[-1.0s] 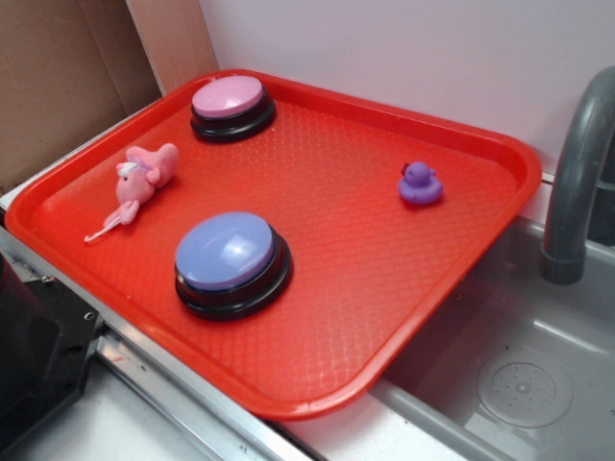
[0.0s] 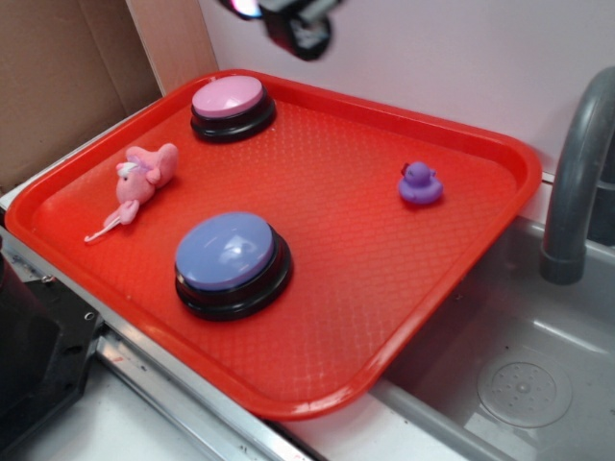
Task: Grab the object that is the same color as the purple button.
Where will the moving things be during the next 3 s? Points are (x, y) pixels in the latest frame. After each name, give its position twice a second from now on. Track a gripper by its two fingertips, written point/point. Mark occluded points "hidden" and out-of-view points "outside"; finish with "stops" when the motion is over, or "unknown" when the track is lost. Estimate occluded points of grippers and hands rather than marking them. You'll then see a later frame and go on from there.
purple rubber duck: (420, 184) (420, 184) (420, 184) (417, 184) (413, 183) (342, 91) (299, 36)
robot's right gripper: (262, 24)/(309, 51) (391, 98)/(435, 133) (392, 141)/(430, 177) (416, 170)/(451, 206) (414, 183)/(430, 202) (375, 124)/(393, 144) outside

